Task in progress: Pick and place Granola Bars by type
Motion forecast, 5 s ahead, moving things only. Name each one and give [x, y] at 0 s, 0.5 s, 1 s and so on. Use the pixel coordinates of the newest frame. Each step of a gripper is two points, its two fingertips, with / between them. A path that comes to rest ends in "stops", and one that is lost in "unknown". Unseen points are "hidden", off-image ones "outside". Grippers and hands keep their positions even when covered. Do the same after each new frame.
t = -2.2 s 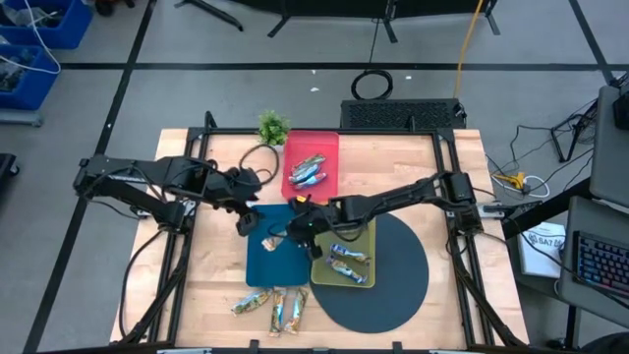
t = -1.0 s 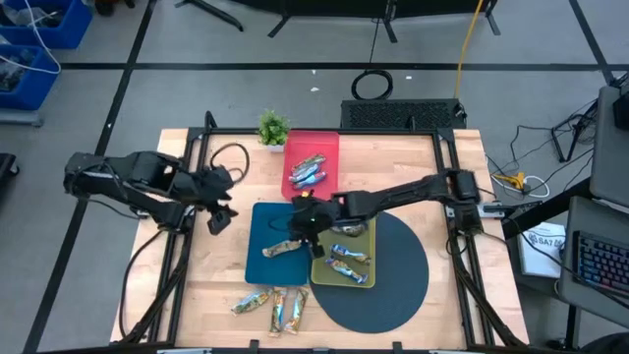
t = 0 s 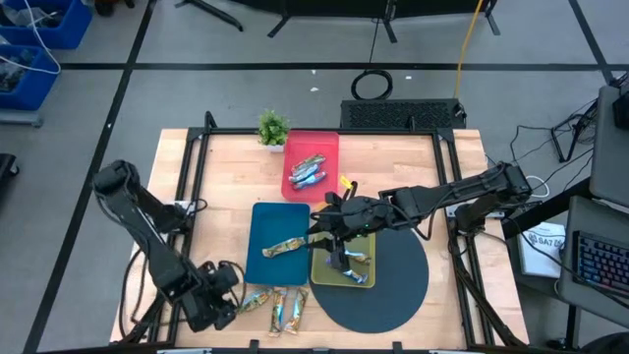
gold and blue granola bar: [252, 302] [252, 302] [255, 290] [262, 260] [269, 229] [273, 221] [273, 228] stops
robot's left gripper: [228, 293]/[235, 308] [240, 301]/[247, 315] [242, 307]/[243, 309] [237, 283]/[238, 285] [256, 222]/[256, 223] [265, 230]/[266, 231] [259, 231]/[265, 240] [257, 274]/[267, 279] [261, 311]/[271, 315] [275, 312]/[286, 314] [275, 311]/[277, 311]
robot's right gripper: [307, 245]/[306, 234] [306, 249]/[305, 238] [303, 257]/[301, 245] [303, 256]/[301, 245] [303, 256]/[301, 245] [303, 257]/[301, 245] [305, 260]/[303, 249] [316, 256]/[314, 245] [316, 240]/[315, 229] [315, 241]/[314, 229] [317, 253]/[314, 241]

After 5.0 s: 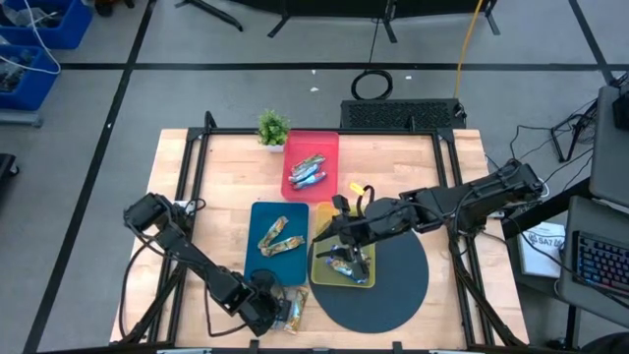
gold and blue granola bar: [281, 310] [269, 273] [262, 246] [275, 255] stops
gold and blue granola bar: [296, 311] [296, 311] [296, 311] [296, 311] [296, 311] [296, 311] [296, 311] [296, 311] [296, 310] [296, 307] [290, 294]
robot's left gripper: [275, 311]/[277, 311] [262, 296]/[263, 297] [263, 242]/[263, 243] [275, 258]/[276, 259] [273, 259]/[274, 265] [268, 245]/[274, 253] [257, 236]/[260, 242] stops
robot's right gripper: [317, 253]/[314, 241] [313, 246]/[311, 233] [311, 245]/[309, 233] [327, 258]/[325, 246] [331, 291]/[327, 274] [313, 311]/[309, 295] [309, 318]/[304, 304] [302, 315]/[295, 303] [299, 311]/[297, 306] [298, 306]/[298, 306] [287, 265]/[287, 265]

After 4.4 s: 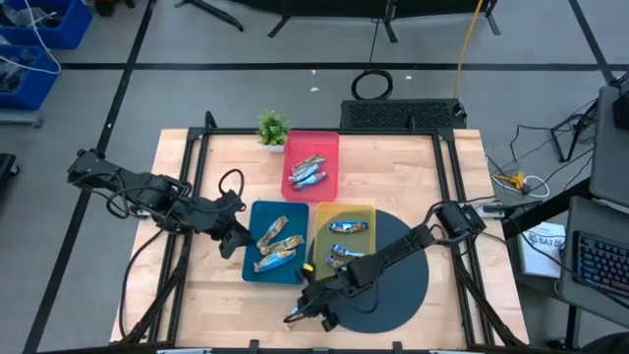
gold and blue granola bar: [297, 310] [292, 297] [286, 284] [282, 273] [280, 274] stops
robot's left gripper: [252, 236]/[255, 242] [253, 233]/[256, 239] [254, 232]/[257, 238] [252, 228]/[254, 236] [234, 212]/[232, 221] [222, 201]/[219, 212] [222, 213]/[217, 223] [220, 208]/[216, 218] [221, 202]/[218, 212] [232, 206]/[228, 215] [234, 205]/[229, 213]
robot's right gripper: [299, 308]/[299, 307] [290, 276]/[290, 276] [282, 265]/[282, 265] [283, 271]/[282, 269] [280, 263]/[278, 254] [328, 272]/[324, 262] [357, 265]/[353, 257] [387, 253]/[381, 246] [401, 247]/[396, 239] [406, 240]/[400, 232] [411, 223]/[407, 215]

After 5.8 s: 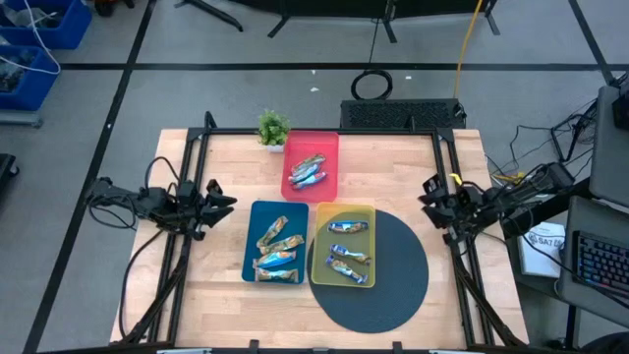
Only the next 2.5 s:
robot's left gripper: [237, 202]/[233, 210] [226, 189]/[222, 197] [218, 181]/[213, 188] [228, 169]/[230, 174] stops
robot's right gripper: [417, 211]/[414, 202] [441, 197]/[437, 188] [457, 187]/[452, 179] [418, 169]/[419, 167] stops

